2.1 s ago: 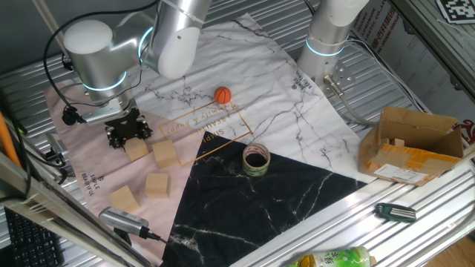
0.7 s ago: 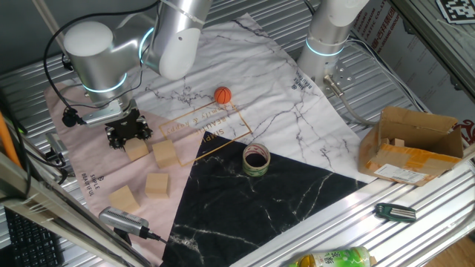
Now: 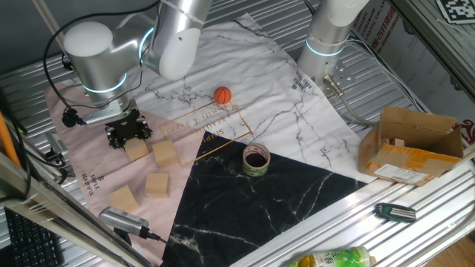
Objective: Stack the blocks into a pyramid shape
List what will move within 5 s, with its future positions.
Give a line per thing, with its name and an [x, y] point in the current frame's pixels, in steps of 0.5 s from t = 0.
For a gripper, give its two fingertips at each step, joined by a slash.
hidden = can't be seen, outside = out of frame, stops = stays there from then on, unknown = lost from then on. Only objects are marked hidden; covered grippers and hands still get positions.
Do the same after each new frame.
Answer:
gripper: [145, 144]/[127, 150] [145, 144]/[127, 150] [147, 142]/[123, 151] [148, 142]/[124, 151] [148, 142]/[124, 151] [146, 141]/[122, 150] [150, 140]/[124, 147] [151, 138]/[125, 141] [150, 139]/[128, 133] [150, 136]/[138, 124] [150, 135]/[143, 115]

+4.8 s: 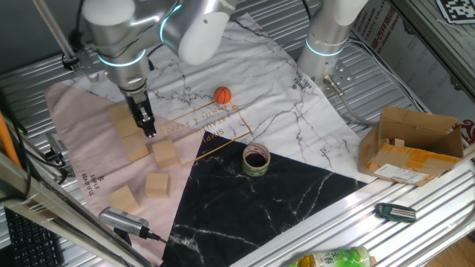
gripper: [151, 136]/[141, 117] [149, 134]/[146, 113] [149, 133]/[146, 113] [150, 133]/[146, 113] [150, 131]/[146, 116] [151, 131]/[144, 117] [152, 131]/[145, 117] [156, 136]/[151, 121] [160, 147]/[156, 131] [160, 151]/[158, 135] [161, 152]/[158, 136]

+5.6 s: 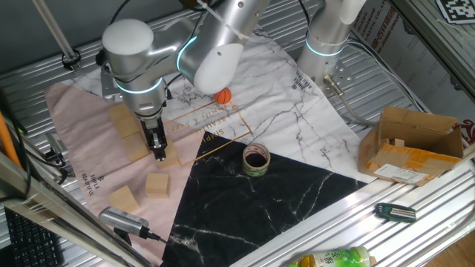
wooden cube: [165, 154] [165, 154] [165, 154] [165, 154] [165, 154] [165, 154] [165, 154] [165, 153] [161, 144] [157, 132] [149, 123]
gripper: [162, 158]/[158, 143] [162, 159]/[158, 143] [164, 160]/[158, 141] [167, 162]/[160, 142] [167, 162]/[161, 144] [167, 161]/[163, 146] [167, 161]/[162, 146] [166, 158]/[162, 144] [162, 144]/[157, 130] [156, 132]/[150, 119] [150, 126]/[142, 114]

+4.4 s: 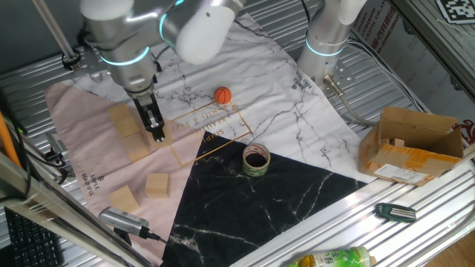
wooden cube: [158, 134] [151, 123] [143, 122] [135, 118] [131, 117] [128, 121] stops
gripper: [160, 139]/[155, 125] [154, 128]/[147, 115] [146, 126]/[138, 113] [140, 125]/[133, 112] [134, 122]/[128, 109] [130, 125]/[124, 112] stops

